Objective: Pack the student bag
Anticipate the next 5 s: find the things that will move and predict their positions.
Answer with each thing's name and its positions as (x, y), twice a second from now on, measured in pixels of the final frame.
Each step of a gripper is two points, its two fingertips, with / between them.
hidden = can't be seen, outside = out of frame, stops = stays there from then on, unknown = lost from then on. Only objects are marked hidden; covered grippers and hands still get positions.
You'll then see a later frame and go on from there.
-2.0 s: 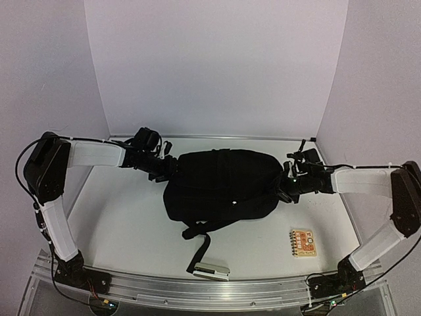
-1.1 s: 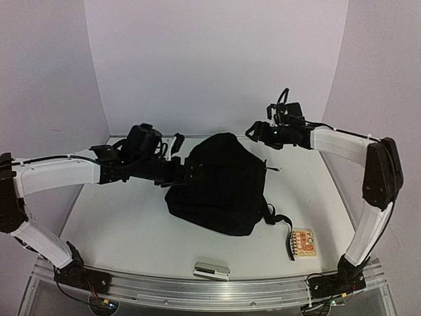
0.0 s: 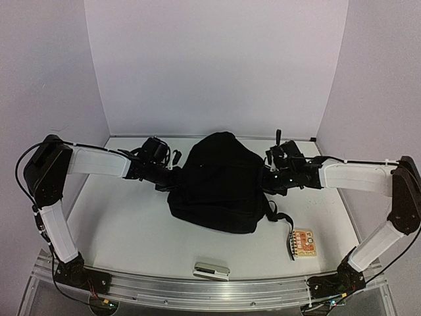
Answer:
black backpack: (220, 186) (222, 189) (222, 189) (222, 189) (222, 189) (222, 189) (219, 191) (217, 192) (214, 194) (214, 194) (211, 196)
left gripper: (186, 178)/(185, 181) (203, 203)/(201, 209) (177, 171)/(160, 185) (176, 184)/(168, 194) (179, 186)/(176, 190) (179, 186)/(177, 189) (176, 188)/(174, 191) (173, 190)/(171, 192) (170, 192)/(169, 194) (173, 194)/(172, 197) (186, 200)/(184, 204)
right gripper: (259, 180)/(260, 184) (249, 157)/(251, 161) (236, 149)/(247, 161) (205, 185)/(214, 194) (203, 186)/(208, 192) (203, 188)/(205, 191) (216, 175)/(218, 178) (229, 161)/(232, 164) (249, 154)/(261, 163) (266, 183)/(273, 191) (255, 173)/(258, 177)

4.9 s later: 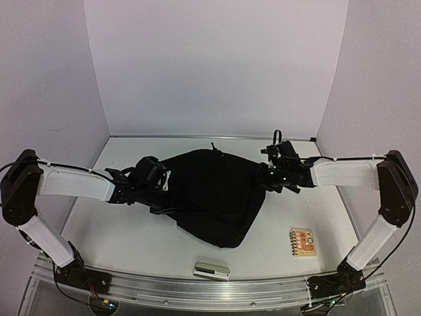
left gripper: (183, 205)/(182, 207) (201, 182)/(195, 190) (224, 165)/(219, 174) (214, 181)/(208, 186) (196, 185)/(194, 187) (200, 178)/(198, 180) (204, 171)/(202, 173) (201, 166)/(197, 171) (182, 167)/(169, 180) (177, 171)/(161, 184) (176, 171)/(161, 185)
right gripper: (256, 178)/(257, 180) (253, 153)/(261, 162) (252, 141)/(264, 153) (246, 154)/(258, 165) (218, 170)/(227, 180) (219, 171)/(225, 179) (219, 173)/(223, 177) (220, 175)/(223, 179) (220, 184)/(227, 195) (203, 267)/(214, 274) (205, 278)/(214, 282)

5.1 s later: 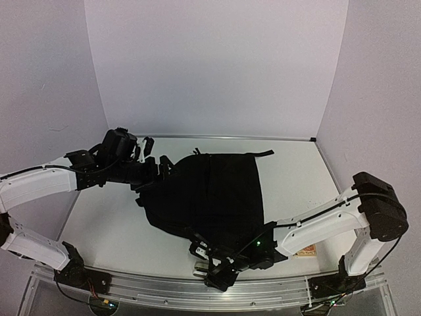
white stapler: (211, 271) (209, 261) (208, 246) (208, 226) (207, 209) (206, 203) (173, 176) (170, 178) (167, 181) (168, 181) (181, 176)
left gripper: (176, 171)/(160, 185) (181, 173)/(162, 187) (188, 179)/(171, 190) (197, 187)/(187, 194) (205, 193)/(201, 197) (202, 189)/(200, 193) (170, 165)/(167, 169) (167, 167)/(164, 172) (164, 170)/(161, 175) (167, 171)/(164, 175) (183, 167)/(180, 172)
right gripper: (206, 280)/(214, 284) (205, 267)/(211, 267) (204, 248)/(210, 248) (205, 226)/(209, 225) (205, 207)/(209, 206) (208, 200)/(212, 199) (223, 169)/(229, 177) (215, 175)/(223, 182) (208, 182)/(216, 186) (205, 186)/(213, 189) (209, 178)/(215, 180)

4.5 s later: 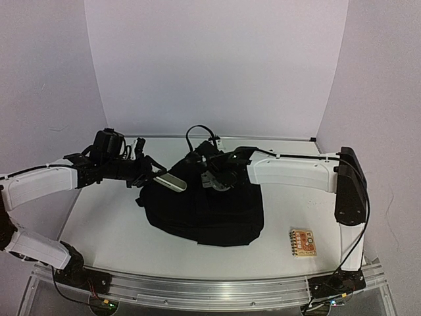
white stapler: (168, 181) (182, 176) (195, 171) (205, 174) (210, 182) hidden hidden hidden hidden hidden hidden
orange spiral notebook: (303, 243) (303, 243) (303, 243) (303, 243) (303, 243) (303, 243) (303, 243) (303, 243) (297, 238) (287, 226) (281, 219)
left gripper: (167, 171)/(164, 175) (184, 167)/(181, 171) (200, 163)/(198, 168) (212, 167)/(209, 172) (210, 166)/(203, 176) (207, 169)/(199, 179) (178, 165)/(164, 179) (172, 168)/(156, 182) (171, 168)/(155, 183) (168, 168)/(151, 182) (167, 168)/(150, 181)
right gripper: (205, 186)/(213, 189) (210, 177)/(215, 180) (214, 169)/(217, 171) (217, 163)/(219, 165) (216, 162)/(219, 165) (216, 161)/(224, 167) (264, 183)/(283, 192) (279, 230)/(301, 238) (276, 228)/(298, 236) (271, 214)/(294, 224) (268, 208)/(290, 218)

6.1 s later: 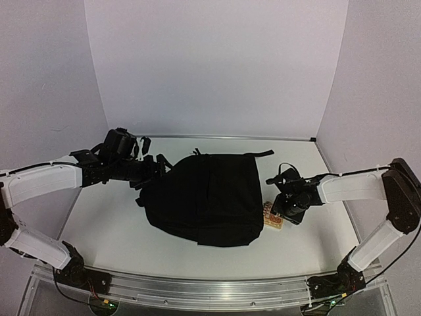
orange spiral notebook: (274, 216) (273, 215) (273, 215) (273, 216) (275, 215) (277, 215) (263, 202) (247, 185) (236, 175) (233, 174) (231, 175)
left gripper: (174, 168)/(158, 182) (188, 162)/(173, 177) (203, 158)/(187, 172) (201, 157)/(185, 172) (200, 157)/(184, 172) (199, 157)/(184, 172) (210, 157)/(196, 170) (224, 156)/(211, 169) (229, 157)/(218, 168) (228, 159)/(219, 168) (226, 161)/(221, 166)
right gripper: (271, 213)/(286, 220) (268, 208)/(288, 216) (263, 206)/(288, 215) (261, 209)/(285, 218) (265, 210)/(282, 216) (271, 210)/(279, 213) (255, 197)/(262, 198) (235, 180)/(241, 180) (223, 171)/(228, 170) (220, 171)/(225, 170) (218, 171)/(223, 171)

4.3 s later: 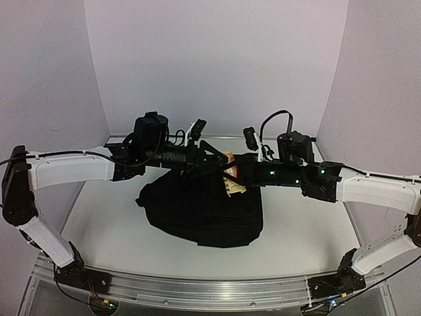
orange spiral notebook: (234, 174) (232, 175) (230, 175) (219, 168) (218, 164) (220, 156) (220, 154) (197, 158) (173, 161) (171, 168) (191, 170)
left gripper: (228, 158)/(218, 169) (228, 160)/(221, 166) (222, 163)/(219, 166) (209, 155)/(207, 158) (206, 152)/(204, 155) (211, 158)/(208, 158) (216, 160)/(213, 161) (194, 162)/(191, 164) (172, 164)/(170, 167) (170, 170)/(168, 173) (189, 173)/(187, 175)
right gripper: (220, 171)/(226, 170) (219, 172)/(224, 171) (216, 171)/(221, 170) (219, 165)/(223, 164) (220, 165)/(223, 164) (223, 158)/(226, 157) (223, 156)/(226, 155) (217, 164)/(221, 164) (211, 172)/(216, 173) (209, 177)/(213, 179) (211, 175)/(213, 176)

